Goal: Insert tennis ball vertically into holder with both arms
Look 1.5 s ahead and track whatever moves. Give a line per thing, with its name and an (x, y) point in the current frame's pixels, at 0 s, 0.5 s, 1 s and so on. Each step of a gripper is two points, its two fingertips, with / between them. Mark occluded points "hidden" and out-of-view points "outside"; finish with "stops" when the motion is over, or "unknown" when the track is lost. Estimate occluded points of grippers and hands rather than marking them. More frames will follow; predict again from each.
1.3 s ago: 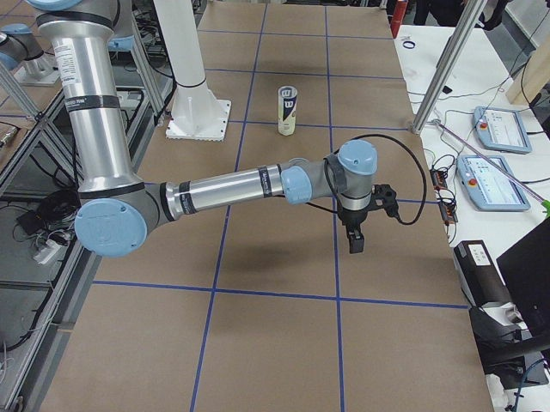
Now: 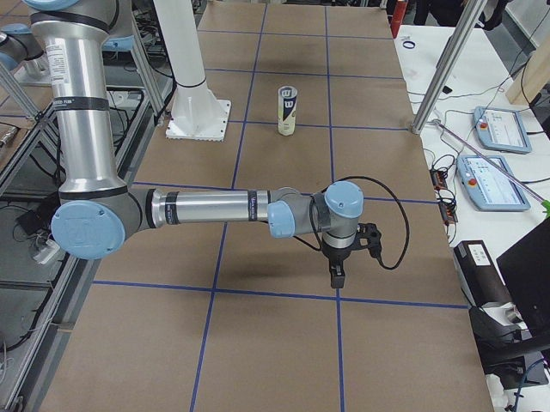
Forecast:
robot's left gripper: outside/(331, 7) outside outside outside

